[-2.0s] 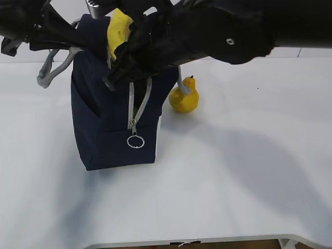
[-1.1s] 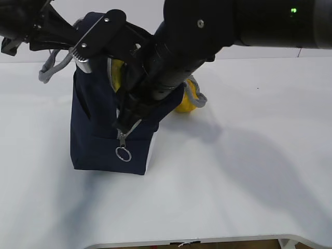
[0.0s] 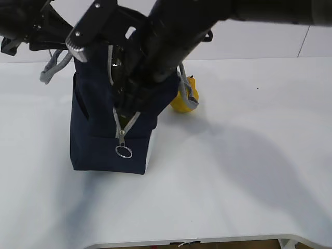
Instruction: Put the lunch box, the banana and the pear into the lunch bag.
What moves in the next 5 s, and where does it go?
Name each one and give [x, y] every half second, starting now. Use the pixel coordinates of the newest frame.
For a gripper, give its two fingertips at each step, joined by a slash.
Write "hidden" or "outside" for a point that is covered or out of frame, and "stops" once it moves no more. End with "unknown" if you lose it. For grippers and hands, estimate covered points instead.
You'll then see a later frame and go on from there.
navy lunch bag: [116, 96] [115, 95] [113, 95] [104, 98] [98, 102] [96, 103] stops
yellow banana: [123, 113] [123, 113] [122, 113] [108, 108] [99, 106] stops
robot's left gripper: [85, 43]/[86, 43] [82, 47]/[82, 47] [80, 49]/[81, 49] [63, 53]/[63, 53] [55, 61]/[55, 61] [54, 63]/[54, 63] stops
robot's right gripper: [120, 110]/[132, 81] [124, 60]/[146, 34] [150, 34]/[180, 10] [192, 57]/[226, 37] [198, 87]/[232, 75] [199, 95]/[232, 89] [214, 96]/[247, 99] [186, 90]/[216, 93] [173, 66]/[205, 63] [199, 12]/[231, 11] [210, 32]/[232, 33]

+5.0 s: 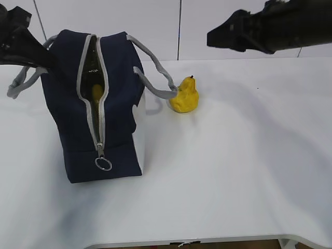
yellow pear: [184, 97] [184, 97] [184, 97] [184, 97] [184, 97] [184, 97] [183, 97] [182, 96] [179, 91] [181, 74] [176, 45]
robot's right gripper: [208, 37]/[229, 38] [193, 54]/[213, 56] [192, 63]/[210, 66] [181, 75]/[201, 75] [180, 77]/[200, 77] [175, 81]/[194, 81] [175, 82]/[190, 82] [178, 82]/[187, 82] [176, 79]/[185, 80] [180, 57]/[189, 58] [177, 23]/[186, 24]

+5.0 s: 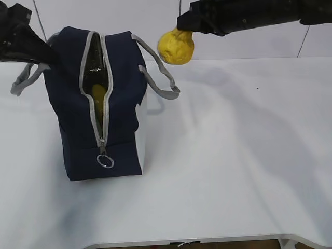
yellow banana: [99, 106] [101, 107] [101, 107] [101, 108] stops
yellow pear: [176, 45] [151, 34] [115, 25] [104, 48] [106, 70] [105, 87] [108, 84] [110, 81] stops
robot's left gripper: [56, 60]/[56, 60] [60, 55]/[60, 55] [60, 56]/[61, 55] stops
robot's right gripper: [177, 23]/[186, 24] [149, 6]/[159, 8] outside [101, 21]/[111, 20] [97, 49]/[105, 43] [94, 70]/[100, 61] [94, 70]/[103, 56] [94, 67]/[105, 51] [87, 13]/[105, 3] [120, 0]/[134, 4] [132, 5]/[143, 8]

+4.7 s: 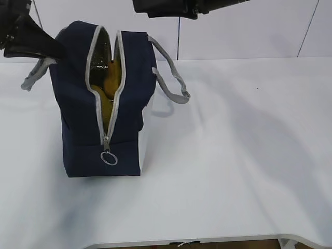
robot's right gripper: [131, 2]/[143, 7] [132, 5]/[143, 7] outside outside outside outside outside outside outside outside outside

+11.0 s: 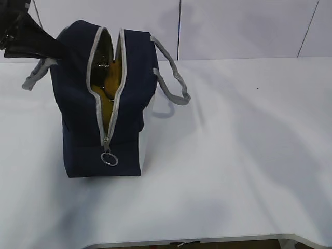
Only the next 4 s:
navy lunch bag: [102, 98] [102, 98] [103, 97] [103, 97] [103, 97] [105, 97] [109, 95] [120, 95] [157, 92]
yellow banana: [104, 108] [104, 108] [105, 108] [106, 108] [106, 108] [108, 109] [115, 109] [127, 109] [157, 107]
yellow pear: [113, 80] [113, 80] [114, 80] [114, 80] [114, 80] [116, 80] [121, 82] [129, 82] [161, 77]
robot's left gripper: [64, 55]/[64, 54] [64, 55]/[64, 54] [64, 52]/[64, 52] [64, 52]/[64, 52] [64, 52]/[64, 51] [65, 50]/[65, 50] [72, 44]/[72, 44] [84, 49]/[84, 48] [126, 44]/[126, 44]
robot's right gripper: outside outside outside [234, 16]/[256, 10] [219, 27]/[240, 25] [167, 19]/[185, 29] [155, 48]/[171, 57] [154, 65]/[155, 65] [182, 43]/[183, 43]

